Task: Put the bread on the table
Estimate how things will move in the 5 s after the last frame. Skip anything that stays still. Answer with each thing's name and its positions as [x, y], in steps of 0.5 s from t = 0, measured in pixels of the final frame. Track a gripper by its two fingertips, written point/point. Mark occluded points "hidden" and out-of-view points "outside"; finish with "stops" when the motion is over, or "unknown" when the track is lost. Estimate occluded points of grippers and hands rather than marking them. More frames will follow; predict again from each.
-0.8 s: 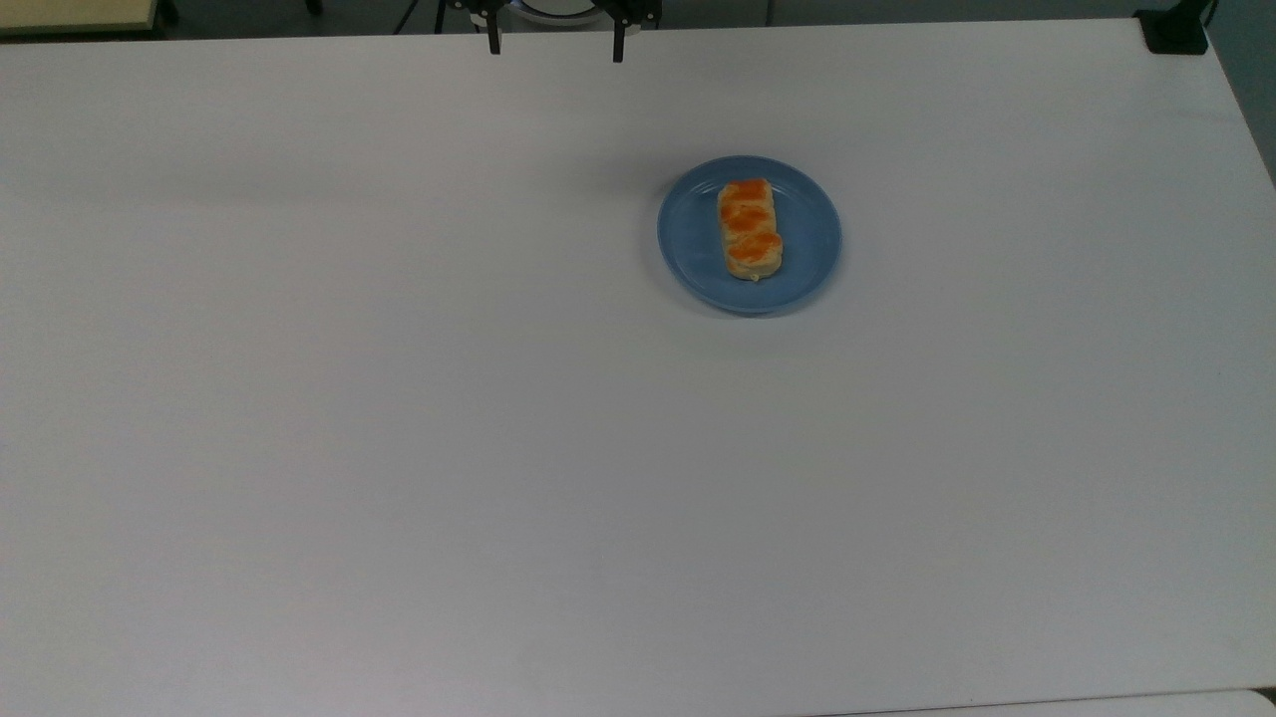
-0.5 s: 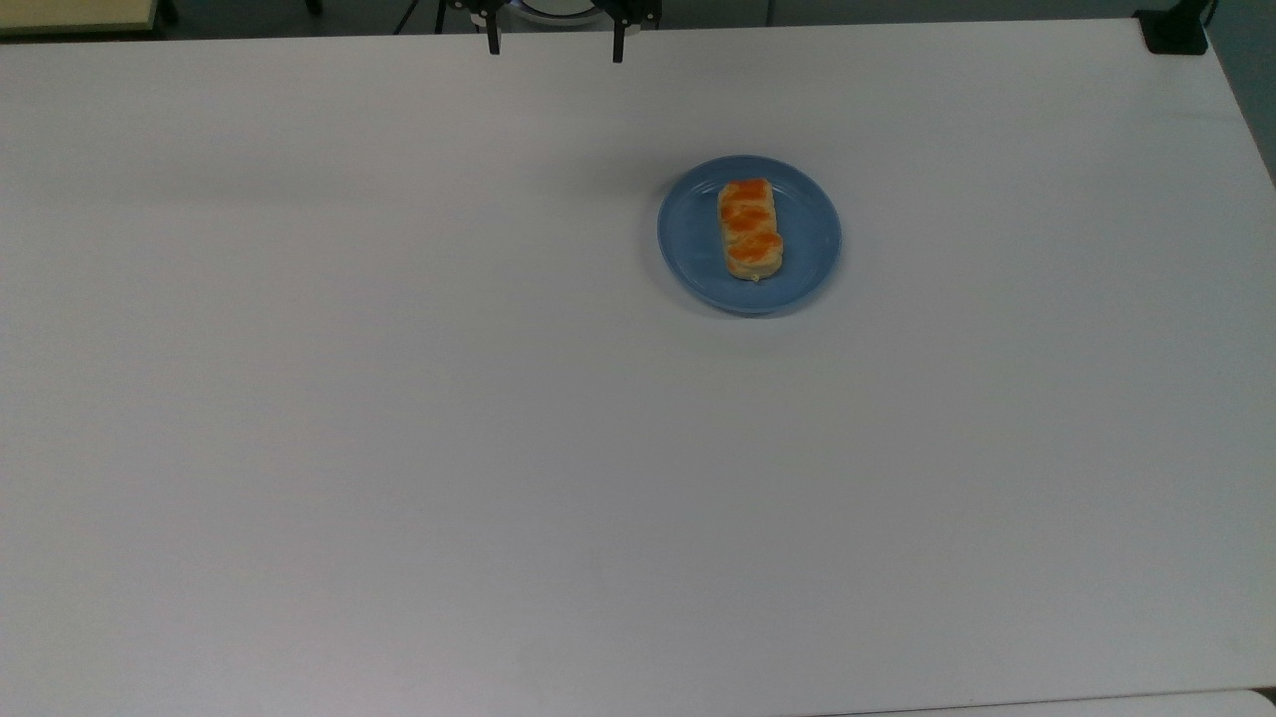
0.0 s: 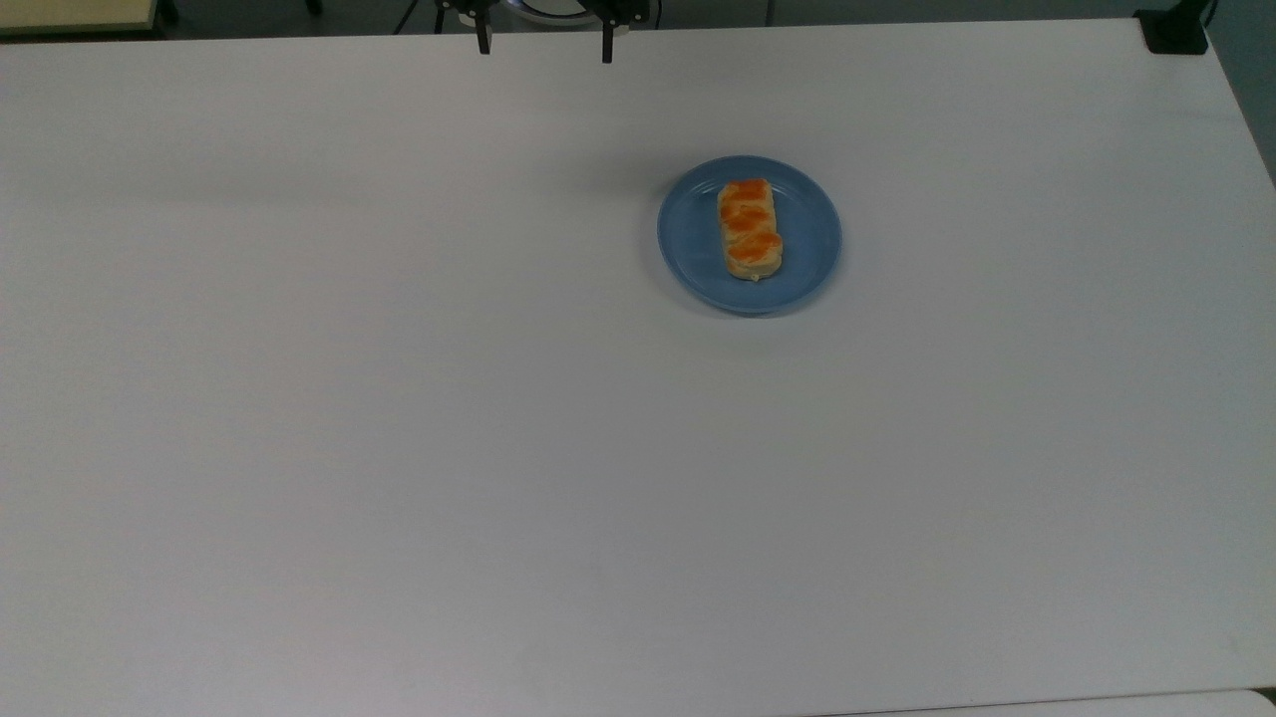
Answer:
golden bread roll: [750, 229] [750, 229] [750, 229] [750, 229] [750, 229] [750, 229] [755, 227] [703, 215] [574, 231] [523, 255] [520, 261]
black two-finger gripper: [484, 52]/[606, 62] [490, 54]/[612, 62] [559, 86]/[675, 85] [685, 158]/[786, 156] [720, 224]/[807, 226] [711, 238]/[788, 240] [728, 237]/[782, 238] [678, 223]/[730, 223] [549, 238]/[601, 237] [487, 259]/[554, 259] [467, 240]/[564, 241]

